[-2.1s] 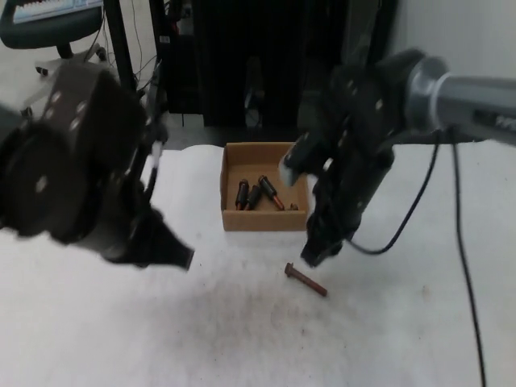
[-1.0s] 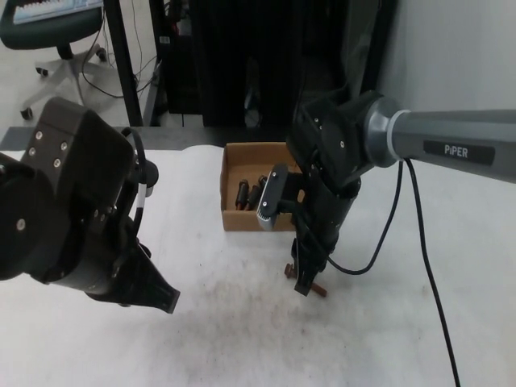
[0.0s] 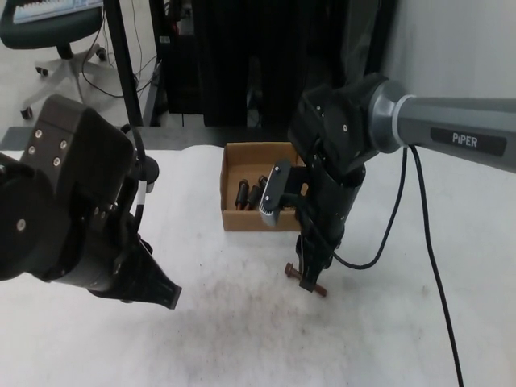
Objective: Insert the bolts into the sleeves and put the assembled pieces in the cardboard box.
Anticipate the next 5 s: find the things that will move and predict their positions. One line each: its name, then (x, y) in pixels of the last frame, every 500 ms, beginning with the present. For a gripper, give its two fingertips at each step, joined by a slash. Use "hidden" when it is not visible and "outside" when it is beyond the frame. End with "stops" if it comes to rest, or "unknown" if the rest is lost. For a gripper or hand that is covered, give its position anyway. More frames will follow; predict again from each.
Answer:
rusty bolt: (306, 280) (306, 280) (306, 280) (306, 280) (306, 280) (305, 252) (300, 230) (290, 250) (295, 282) stops
right gripper: (306, 280)/(313, 267) (303, 282)/(311, 269) (301, 285)/(309, 272) (298, 283)/(306, 272) (296, 281)/(302, 272) (295, 252)/(301, 243) (290, 229)/(297, 220) (280, 247)/(288, 239) (285, 281)/(292, 271) (286, 286)/(294, 273) (289, 290)/(298, 277)

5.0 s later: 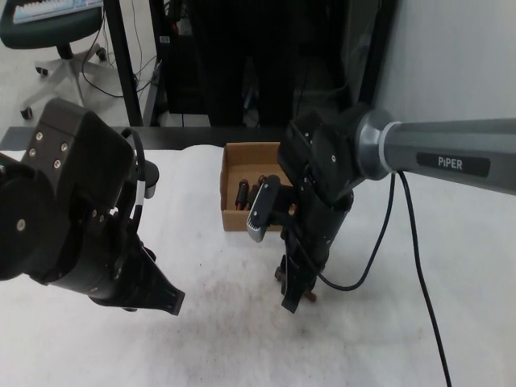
rusty bolt: (295, 285) (298, 278) (301, 272) (301, 197) (302, 75) (283, 89) (276, 152) (260, 165) (253, 180) (245, 202) (248, 205)
black sleeve: (145, 257) (145, 257) (145, 257) (164, 252) (196, 244) (233, 261) (245, 238) (247, 261) (247, 262) (248, 254) (250, 233)
left gripper: (146, 264)/(138, 252) (146, 264)/(138, 252) (146, 264)/(138, 252) (169, 258)/(160, 244) (208, 248)/(197, 231) (242, 268)/(237, 249) (254, 245)/(250, 226) (256, 268)/(252, 249) (255, 269)/(252, 250) (256, 260)/(253, 241) (259, 239)/(256, 221)
right gripper: (289, 290)/(298, 277) (290, 279)/(296, 271) (291, 272)/(296, 264) (293, 192)/(297, 184) (297, 60)/(300, 53) (277, 71)/(281, 60) (269, 139)/(272, 127) (253, 152)/(255, 139) (247, 167)/(247, 154) (240, 189)/(237, 176) (242, 191)/(239, 179)

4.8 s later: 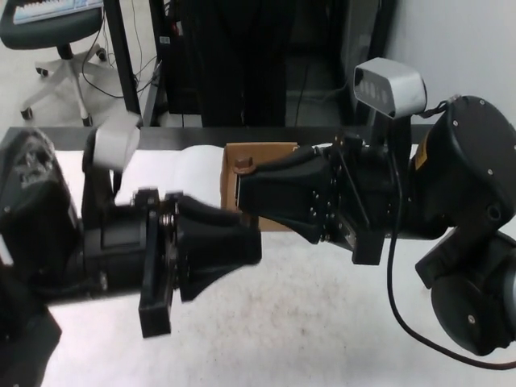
rusty bolt: (247, 208) (250, 209) (252, 242) (252, 251) (244, 213) (241, 155) (257, 187) (261, 199) stops
black sleeve: (249, 239) (252, 227) (252, 229) (252, 240) (244, 203) (242, 148) (258, 182) (261, 195) stops
left gripper: (258, 246)/(255, 227) (260, 232)/(257, 215) (260, 234)/(257, 216) (260, 245)/(257, 227) (254, 206)/(248, 192) (251, 147)/(240, 140) (266, 181)/(253, 177) (271, 177)/(255, 172) (274, 159)/(252, 151) (270, 150)/(236, 145) (165, 137)/(126, 129)
right gripper: (240, 194)/(238, 181) (244, 190)/(240, 176) (250, 190)/(244, 166) (279, 134)/(277, 116) (306, 101)/(306, 91) (331, 221)/(333, 213) (354, 235)/(354, 228) (356, 238)/(356, 230) (353, 247)/(353, 239) (371, 246)/(371, 238) (471, 260)/(467, 231)

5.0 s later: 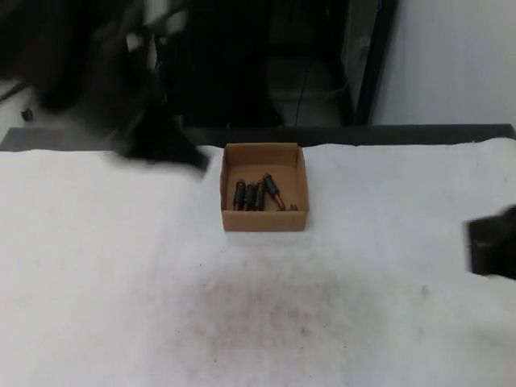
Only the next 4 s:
left gripper: (165, 137)/(126, 129) (73, 261)/(36, 261) (45, 338)/(0, 341) (73, 376)/(23, 378) (85, 383)/(36, 385) (88, 381)/(39, 385) (88, 381)/(39, 385) (86, 379)/(47, 383) (83, 374)/(68, 372)
right gripper: (471, 260)/(467, 231) outside (500, 360)/(514, 351) outside outside outside (503, 365)/(514, 359) (505, 359)/(513, 353) (501, 376)/(507, 370)

